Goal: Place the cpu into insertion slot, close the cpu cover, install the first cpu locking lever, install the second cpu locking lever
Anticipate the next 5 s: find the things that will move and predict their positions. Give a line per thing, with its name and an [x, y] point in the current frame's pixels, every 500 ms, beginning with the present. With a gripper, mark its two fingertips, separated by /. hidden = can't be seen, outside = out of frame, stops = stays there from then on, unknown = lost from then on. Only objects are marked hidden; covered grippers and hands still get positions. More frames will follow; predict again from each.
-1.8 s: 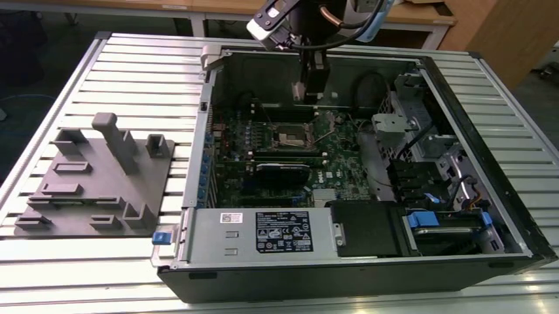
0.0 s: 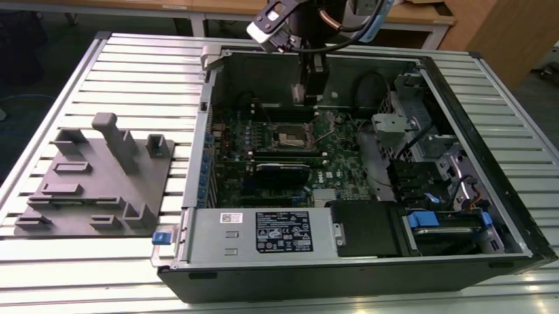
silver cpu chip: [307, 93] [307, 94] [307, 94] [307, 94] [307, 94] [306, 94] [304, 97] [303, 100] stops
gripper: [308, 112]/[305, 95] [308, 113]/[305, 96] [308, 113]/[305, 96] [308, 113]/[305, 96] [308, 113]/[305, 96] [306, 113]/[304, 95] [305, 116]/[302, 98] [304, 118]/[301, 101] stops

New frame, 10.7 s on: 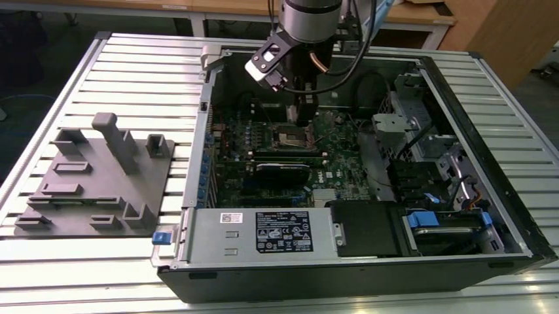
silver cpu chip: [300, 114] [300, 116] [300, 118] [300, 120] [300, 120] [300, 120] [299, 121] [299, 124] [298, 127] stops
gripper: [301, 132]/[299, 115] [301, 133]/[299, 116] [301, 135]/[298, 118] [300, 136]/[298, 119] [300, 137]/[298, 120] [300, 137]/[298, 120] [300, 138]/[298, 121] [300, 140]/[297, 124] [299, 143]/[296, 126] stops

